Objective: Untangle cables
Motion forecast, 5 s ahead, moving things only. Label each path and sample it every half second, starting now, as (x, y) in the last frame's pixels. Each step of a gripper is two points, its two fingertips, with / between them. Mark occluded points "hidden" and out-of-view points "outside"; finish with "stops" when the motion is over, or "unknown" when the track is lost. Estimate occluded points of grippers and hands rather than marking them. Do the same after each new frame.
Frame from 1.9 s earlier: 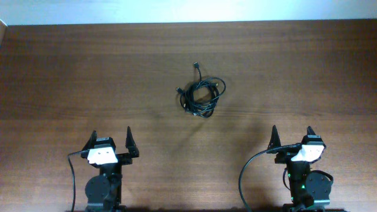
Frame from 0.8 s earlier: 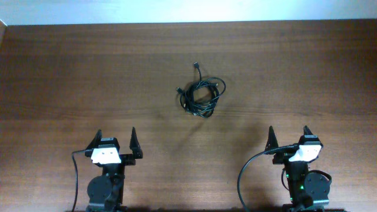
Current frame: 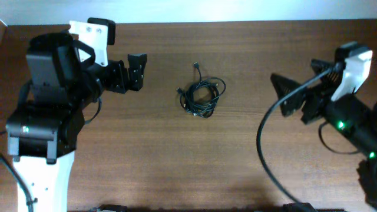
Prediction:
black cable: (201, 95) (208, 98) (214, 101) (187, 93) (138, 77) (115, 75) (108, 58) (203, 90) (259, 110) stops
black cable: (201, 97) (208, 100) (214, 104) (188, 104) (140, 103) (139, 137) (144, 163) stops
thin black cable: (200, 98) (206, 101) (213, 105) (186, 106) (137, 106) (135, 137) (140, 160) stops
robot's left gripper: (108, 52)/(146, 57) (160, 81)/(186, 81) (194, 110)/(196, 110) (175, 50)/(175, 50) (92, 1)/(92, 1) outside outside outside outside/(189, 1) (114, 9)/(167, 20) (113, 30)/(164, 43)
robot's right gripper: (274, 74)/(311, 62) (283, 58)/(319, 57) (283, 63)/(318, 64) (275, 67)/(299, 65) (176, 108)/(188, 93) (140, 125)/(147, 102) (181, 93)/(196, 70) (293, 114)/(331, 91) (245, 67)/(287, 69) (315, 46)/outside (298, 141)/(301, 167)

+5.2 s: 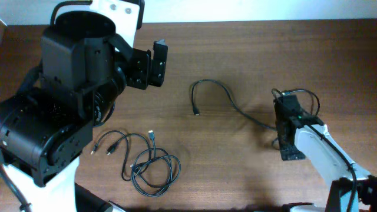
black cable: (259, 110) (259, 110) (269, 98) (314, 88) (337, 63) (322, 91) (320, 86) stops
robot's left gripper: (113, 32)/(163, 45) (113, 35)/(163, 48) (111, 32)/(161, 45) (110, 30)/(161, 42) (112, 34)/(157, 46) (110, 32)/(156, 44) (114, 31)/(160, 44) (113, 35)/(160, 50) (113, 39)/(160, 55) stops
robot's right gripper: (287, 130)/(291, 154) (286, 121)/(293, 146) (311, 13)/(311, 13) (335, 59)/(335, 59) outside (349, 53)/(349, 53) (339, 61)/(362, 79) outside (289, 124)/(318, 130) (280, 126)/(299, 133) (266, 127)/(288, 123)

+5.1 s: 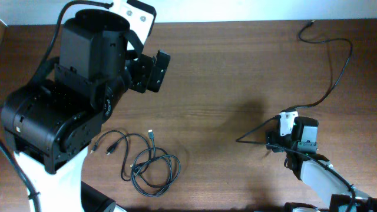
black cable: (319, 85) (322, 63) (345, 55) (355, 58) (358, 61) stops
black cable: (144, 163) (144, 163) (144, 163) (144, 163) (144, 163) (144, 163) (144, 163) (147, 165) (166, 138) (206, 68) (203, 81)
thin black cable: (140, 160) (140, 160) (140, 160) (140, 160) (140, 160) (140, 160) (140, 160) (142, 162) (158, 140) (194, 82) (183, 107)
robot's left gripper: (114, 35)/(161, 54) (114, 32)/(162, 52) (114, 23)/(163, 42) (119, 16)/(169, 36) outside (94, 136)/(134, 143) (149, 151)/(173, 161) (153, 152)/(178, 162) (178, 108)/(178, 108) (208, 28)/(208, 28) (206, 46)/(206, 46)
robot's right gripper: (269, 132)/(291, 129) (309, 70)/(309, 70) (359, 41)/(359, 41) (337, 38)/(364, 43) (288, 81)/(333, 51) (275, 91)/(309, 72) (269, 94)/(298, 80) (269, 96)/(297, 82) (269, 96)/(298, 81) (260, 96)/(285, 69) (217, 90)/(218, 88)

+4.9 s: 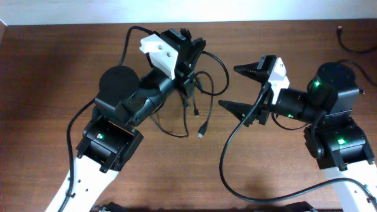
black cable: (203, 82) (197, 83) (179, 92) (178, 85) (178, 86) (182, 85) (203, 71) (234, 67) (270, 73) (308, 93) (346, 113)
thin black cable: (181, 106) (185, 110) (183, 114) (173, 87) (173, 87) (175, 90) (188, 99) (212, 120) (240, 146) (252, 160) (263, 173)
robot's left gripper: (203, 42)/(203, 42) (92, 61)/(92, 61) (161, 50)/(161, 50) (134, 33)/(173, 49) (125, 39)/(167, 58) (128, 48)/(168, 66) (135, 48)/(171, 62) (148, 51)/(180, 64) stops
robot's right gripper: (220, 102)/(233, 70) (299, 66)/(299, 66) (278, 74)/(278, 74) (225, 96)/(240, 78) (188, 79)/(200, 60) (181, 92)/(187, 76) (198, 35)/(198, 35) (220, 6)/(220, 6) outside outside outside

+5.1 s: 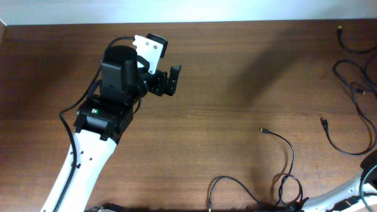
black cable: (356, 118) (355, 118) (355, 119) (355, 119) (355, 119) (355, 119) (354, 118) (354, 111) (353, 105) (352, 102) (352, 101)
robot's left gripper: (148, 54)/(180, 67) (148, 56)/(179, 68) (148, 52)/(180, 66) (152, 51)/(182, 66) (148, 40)/(180, 55) (148, 44)/(179, 59) (148, 44)/(179, 59) (146, 40)/(179, 55) (143, 19)/(179, 35) stops
robot's right gripper: outside outside (322, 88)/(350, 79) (327, 140)/(339, 140) (334, 130)/(334, 130) (326, 141)/(339, 142) (331, 118)/(331, 118) (327, 85)/(352, 86) outside (273, 131)/(300, 136) (284, 145)/(306, 143)

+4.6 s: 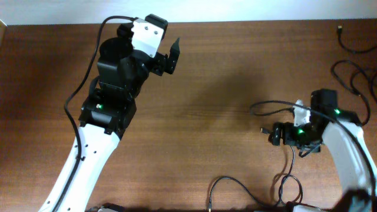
thin black cable: (266, 177) (267, 177) (229, 97) (219, 96) (214, 98) (215, 103) (215, 53) (196, 87) (189, 112) stops
robot's left gripper: (143, 23)/(178, 39) (142, 21)/(177, 38) (142, 22)/(177, 38) (230, 55)/(250, 79) (235, 98)/(250, 120) (249, 113)/(249, 113) (231, 56)/(231, 56) (204, 89)/(204, 89) (200, 74)/(216, 107) (99, 38)/(138, 58) (160, 99)/(174, 79)
robot's right gripper: (270, 139)/(296, 143) (290, 145)/(295, 145) (243, 51)/(256, 48) (323, 55)/(372, 56) (306, 94)/(349, 93) (306, 95)/(348, 94) (265, 49)/(294, 8) (332, 22)/(366, 9) (333, 28)/(368, 13) (327, 37)/(359, 26) (324, 43)/(353, 34)

